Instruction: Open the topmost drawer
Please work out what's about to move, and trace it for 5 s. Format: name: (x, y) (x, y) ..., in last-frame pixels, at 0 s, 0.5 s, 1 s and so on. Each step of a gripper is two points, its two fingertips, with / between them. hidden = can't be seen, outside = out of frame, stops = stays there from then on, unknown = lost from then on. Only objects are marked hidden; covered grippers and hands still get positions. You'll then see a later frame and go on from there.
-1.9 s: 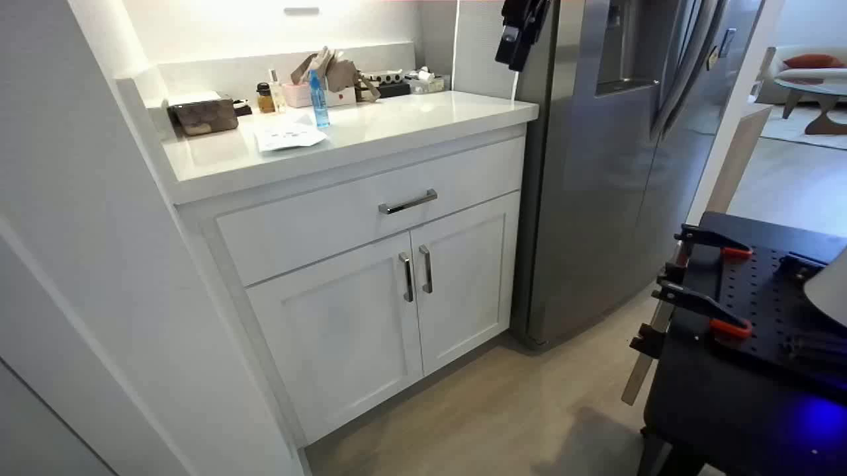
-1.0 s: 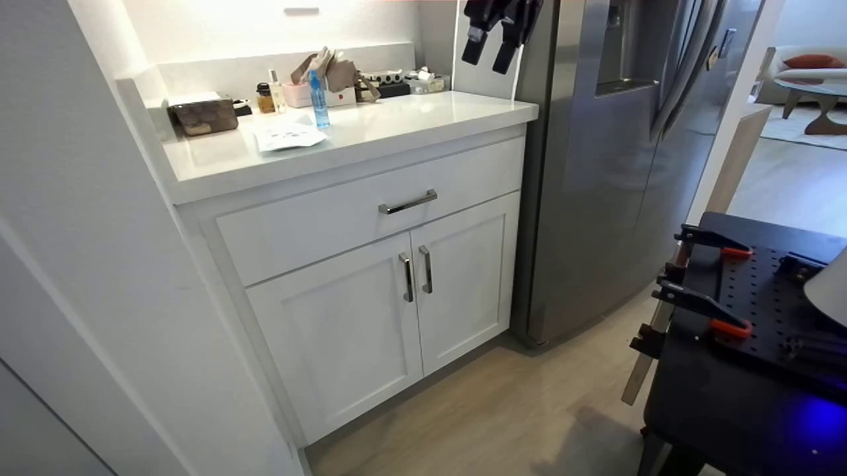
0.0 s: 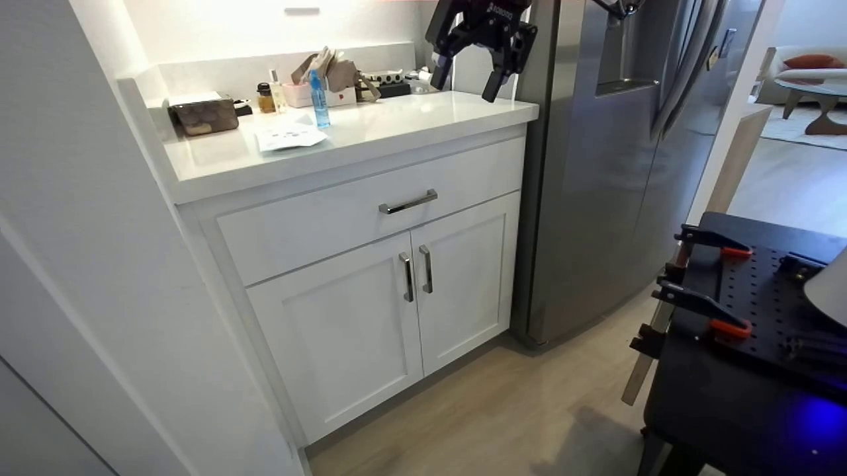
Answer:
gripper: (484, 99)/(438, 87) (494, 95)/(442, 82) (504, 112)/(453, 95) (501, 136)/(457, 110) (499, 150)/(463, 120) (489, 148)/(456, 119) (478, 175)/(448, 146) (441, 202)/(416, 175) (417, 210)/(396, 183) (421, 217)/(401, 191) (421, 218)/(401, 192)

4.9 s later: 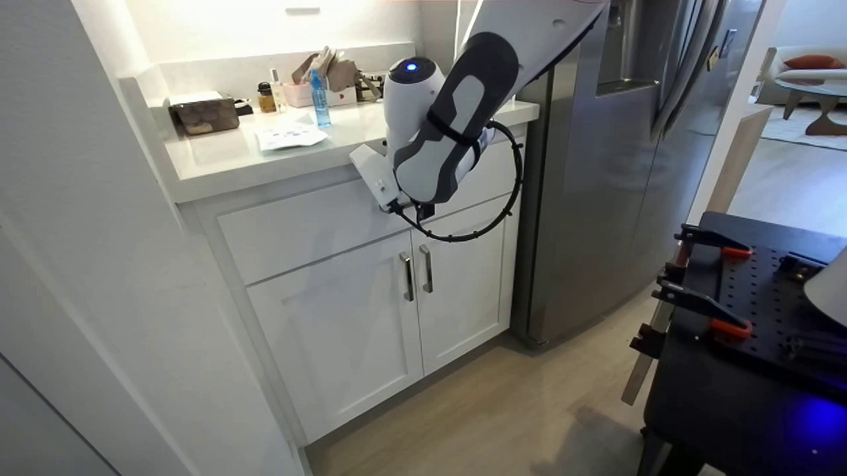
gripper: (421, 218)/(401, 191) (423, 219)/(403, 193) (430, 223)/(408, 199) (454, 243)/(428, 221) (446, 225)/(423, 200) (446, 226)/(425, 200) (435, 225)/(415, 198) (429, 224)/(409, 197) (425, 221)/(414, 206) (417, 211)/(414, 207) (417, 211)/(414, 207)

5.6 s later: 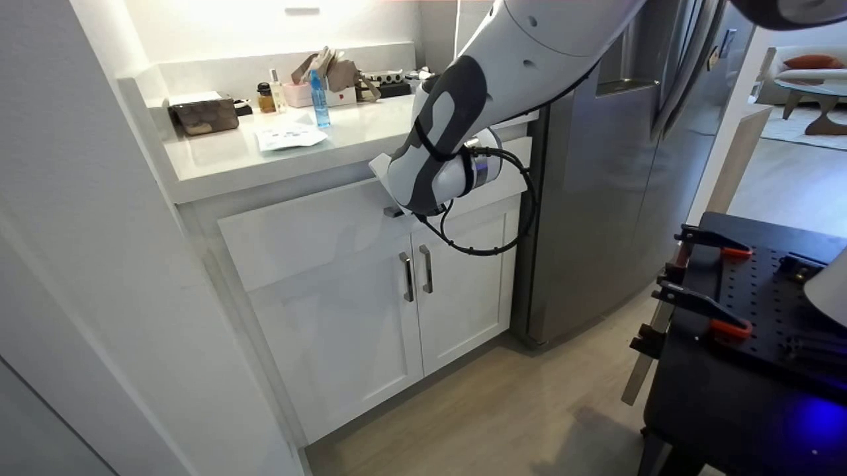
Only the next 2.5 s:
white drawer with metal handle: (384, 210) (393, 221) (402, 232) (409, 240) (410, 241) (415, 245)
gripper: (422, 214)/(419, 210) (438, 225)/(435, 220) (463, 241)/(459, 236) (477, 249)/(472, 244) (478, 250)/(474, 245) (484, 255)/(479, 249)

